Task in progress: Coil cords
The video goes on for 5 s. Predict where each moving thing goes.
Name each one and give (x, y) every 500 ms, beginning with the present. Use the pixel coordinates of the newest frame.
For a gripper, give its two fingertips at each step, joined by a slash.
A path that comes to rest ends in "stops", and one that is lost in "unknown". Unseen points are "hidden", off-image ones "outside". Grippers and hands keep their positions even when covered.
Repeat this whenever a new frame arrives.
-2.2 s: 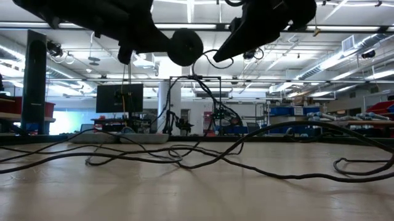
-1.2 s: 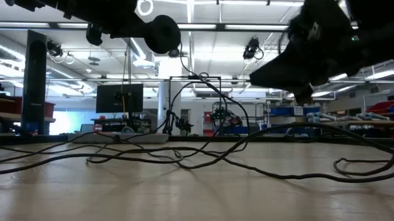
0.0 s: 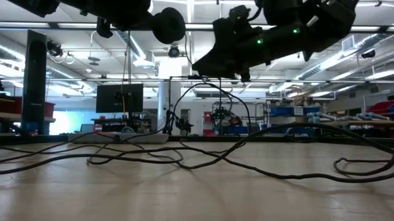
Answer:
black spool: (169, 26) (167, 26) (167, 25) (168, 23) (169, 21) (174, 28) (176, 24) (180, 32) (194, 61) (210, 90) (214, 98)
long black cord: (206, 142) (206, 142) (207, 142) (208, 142) (209, 142) (208, 141) (209, 142) (209, 141) (210, 145) (212, 149) (212, 150)
robot's left gripper: (160, 25)/(160, 25) (159, 26)/(159, 26) (159, 25)/(159, 25) (159, 22)/(159, 22) (160, 21)/(160, 21) (167, 33)/(167, 33) (166, 24)/(166, 24) (170, 28)/(170, 28) (186, 68)/(186, 68) (204, 91)/(204, 91) (205, 99)/(205, 99)
robot's right gripper: (193, 68)/(199, 73) (192, 67)/(197, 68) (198, 73)/(203, 73) (198, 79)/(199, 79) (191, 72)/(191, 72) (174, 47)/(174, 47) (188, 73)/(188, 73) (180, 62)/(180, 62) (198, 85)/(198, 85) (213, 122)/(213, 122) (192, 112)/(192, 112)

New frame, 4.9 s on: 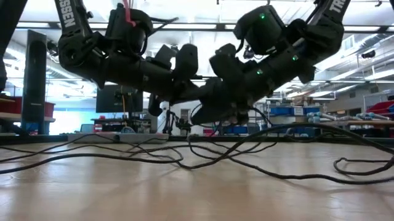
black spool: (213, 93) (214, 108) (209, 106) (200, 98) (194, 91) (194, 90) (195, 87) (197, 80) (200, 80) (205, 87) (203, 98)
robot's left gripper: (206, 96)/(206, 96) (205, 107)/(205, 107) (206, 108)/(206, 108) (194, 95)/(194, 95) (185, 91)/(185, 91) (186, 89)/(186, 89) (186, 88)/(186, 88) (188, 83)/(188, 83) (190, 75)/(190, 75) (198, 84)/(198, 84) (192, 101)/(192, 101)
robot's right gripper: (193, 121)/(193, 121) (198, 94)/(198, 94) (227, 97)/(227, 97) (240, 108)/(240, 108) (233, 107)/(235, 108) (232, 131)/(235, 129) (229, 126)/(231, 125) (225, 123)/(225, 123) (208, 103)/(208, 103) (193, 80)/(193, 80) (198, 78)/(198, 78)

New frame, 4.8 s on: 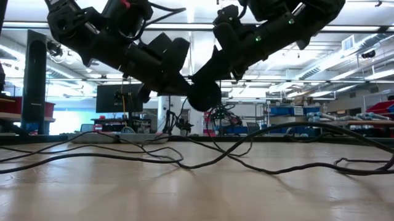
black spool: (204, 95) (201, 102) (200, 99) (204, 72) (207, 78) (210, 88) (211, 104) (211, 108) (209, 105) (207, 101) (191, 92)
robot's left gripper: (195, 94)/(195, 94) (193, 99)/(193, 99) (192, 97)/(192, 97) (196, 71)/(196, 71) (198, 67)/(198, 67) (207, 88)/(207, 88) (205, 101)/(205, 101) (202, 111)/(202, 111) (195, 114)/(195, 114) (200, 96)/(200, 96) (185, 89)/(185, 89)
robot's right gripper: (193, 79)/(193, 79) (199, 80)/(199, 80) (219, 103)/(219, 103) (219, 106)/(219, 106) (210, 94)/(210, 94) (210, 95)/(210, 95) (209, 95)/(209, 95) (207, 94)/(207, 94) (223, 110)/(223, 110) (228, 116)/(229, 117) (239, 126)/(242, 127)

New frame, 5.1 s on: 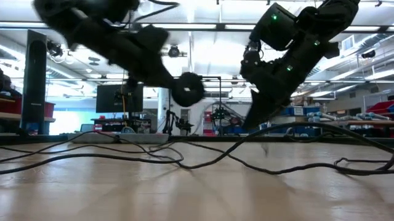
black spool: (188, 90) (175, 90) (172, 91) (172, 91) (172, 89) (174, 83) (175, 78) (174, 78) (172, 77) (165, 58) (153, 48)
long black cord: (220, 150) (220, 150) (220, 150) (220, 150) (220, 150) (219, 150) (219, 150) (220, 150) (221, 151) (233, 149) (242, 144)
robot's left gripper: (178, 86)/(178, 86) (165, 89)/(165, 89) (165, 85)/(165, 85) (162, 92)/(162, 92) (164, 88)/(164, 88) (166, 79)/(166, 79) (167, 77)/(167, 77) (169, 74)/(169, 74) (165, 75)/(165, 75) (158, 53)/(158, 53) (146, 45)/(146, 45)
robot's right gripper: (245, 131)/(248, 131) (279, 146)/(281, 145) (244, 126)/(246, 126) (234, 94)/(237, 96) (260, 96)/(263, 97) (195, 104)/(199, 108) (188, 98)/(192, 101) (181, 105)/(183, 106) (216, 134)/(216, 134) (323, 111)/(323, 111) (390, 116)/(391, 116)

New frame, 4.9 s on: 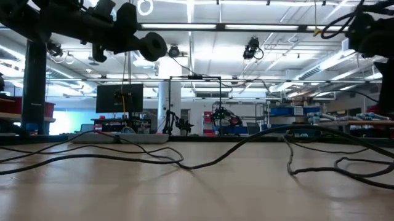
black spool: (153, 47) (155, 52) (160, 43) (167, 37) (180, 50) (192, 42) (195, 36) (196, 42) (195, 44) (194, 46) (189, 56)
long black cord: (243, 144) (239, 146) (233, 148) (229, 148) stops
robot's left gripper: (146, 45)/(146, 45) (148, 50)/(148, 50) (152, 43)/(152, 43) (159, 38)/(159, 38) (171, 50)/(171, 50) (182, 42)/(182, 42) (186, 35)/(186, 35) (186, 41)/(186, 41) (185, 43)/(185, 43) (185, 41)/(185, 41) (181, 60)/(181, 60)
robot's right gripper: (386, 114)/(386, 114) outside (282, 88)/(287, 89) (220, 66)/(219, 71) (224, 62)/(225, 65) (219, 60)/(222, 63) (214, 77)/(217, 80) (210, 82)/(212, 83) (218, 83)/(220, 83) (222, 95)/(222, 95) (168, 96)/(168, 96)

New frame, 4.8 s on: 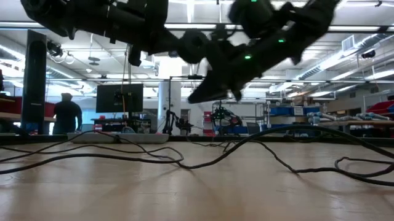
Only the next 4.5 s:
black spool: (193, 47) (184, 71) (178, 86) (176, 94) (173, 92) (170, 84) (166, 76) (168, 70) (170, 64) (171, 61)
robot's left gripper: (185, 46)/(185, 46) (176, 72)/(176, 72) (173, 81)/(173, 81) (171, 87)/(171, 87) (169, 93)/(169, 93) (169, 92)/(169, 92) (160, 71)/(160, 71) (156, 73)/(156, 73) (163, 61)/(163, 61) (164, 58)/(164, 58)
robot's right gripper: (186, 102)/(186, 103) (168, 81)/(168, 81) (174, 76)/(174, 76) (181, 74)/(181, 74) (190, 83)/(190, 83) (205, 99)/(208, 100) (218, 108)/(222, 110) (283, 144)/(285, 143) (245, 98)/(248, 101) (195, 94)/(201, 96)

